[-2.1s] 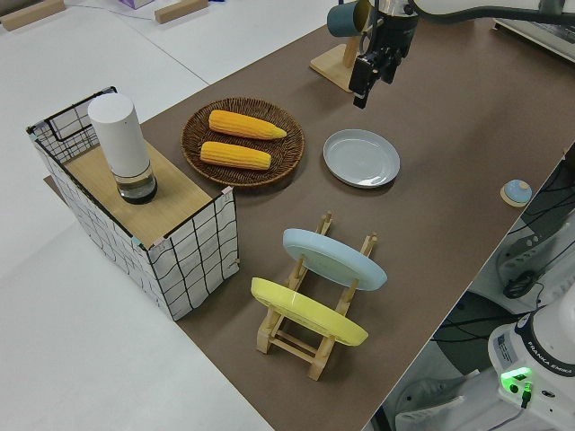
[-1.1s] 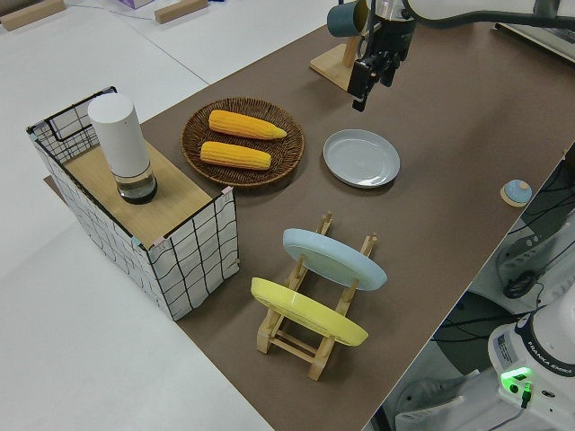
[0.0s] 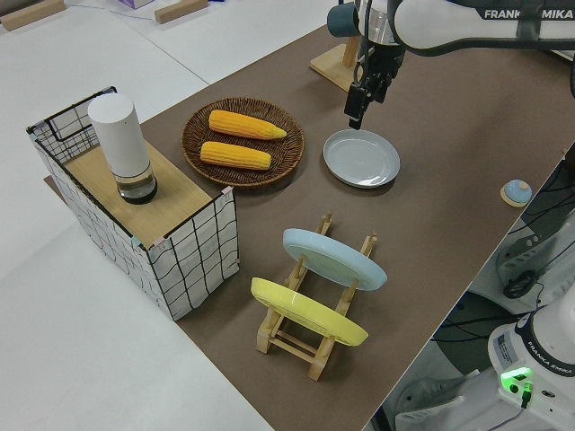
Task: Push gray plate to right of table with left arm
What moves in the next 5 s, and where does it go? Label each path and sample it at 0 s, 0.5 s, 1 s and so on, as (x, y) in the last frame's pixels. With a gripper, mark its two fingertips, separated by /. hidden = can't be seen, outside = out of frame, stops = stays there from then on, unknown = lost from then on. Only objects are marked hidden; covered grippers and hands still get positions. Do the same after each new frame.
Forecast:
gray plate: (361, 158) (361, 158) (361, 158) (361, 158) (361, 158) (361, 158) (363, 161) (370, 164) (381, 154) (391, 144) (411, 130)
black robot gripper: (355, 127)/(379, 101) (354, 149)/(376, 123) (352, 170)/(372, 144) (351, 188)/(369, 161) (349, 195)/(367, 169) (348, 201)/(365, 174) (350, 201)/(362, 180) (356, 190)/(361, 182) (369, 180)/(374, 173) (383, 169)/(386, 164) (405, 154)/(409, 150)

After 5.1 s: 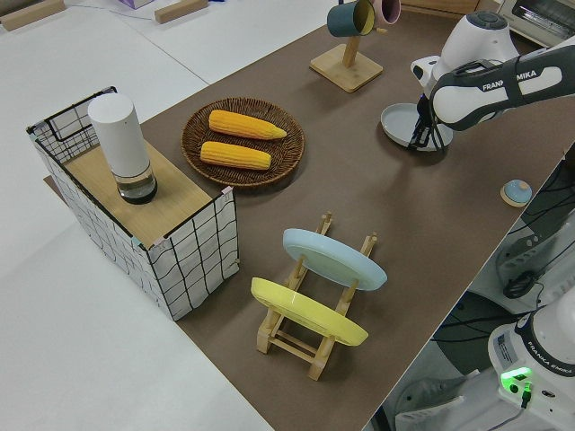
gray plate: (417, 127) (426, 120) (436, 113) (446, 102) (455, 92) (463, 83) (466, 81) stops
black robot gripper: (411, 150)/(415, 145) (422, 143)/(426, 139) (433, 136)/(437, 133) (444, 125)/(448, 122) (455, 114)/(459, 111) (464, 106)/(467, 102) (467, 104)/(471, 99) (464, 97)/(470, 89) (454, 83)/(464, 71) (444, 69)/(458, 53) (420, 67)/(438, 47)

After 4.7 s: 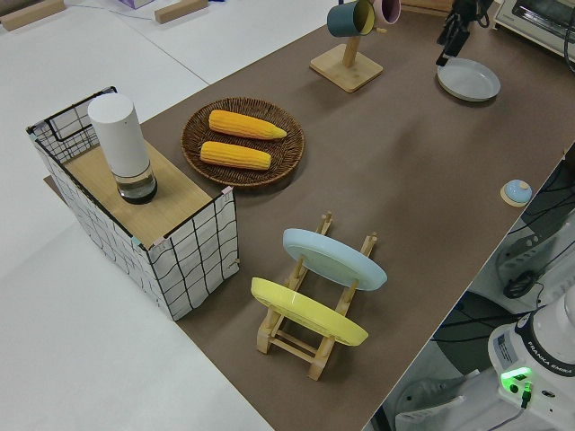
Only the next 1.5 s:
black robot gripper: (440, 65)/(456, 47) (410, 68)/(430, 47) (380, 71)/(404, 48) (360, 73)/(387, 48)

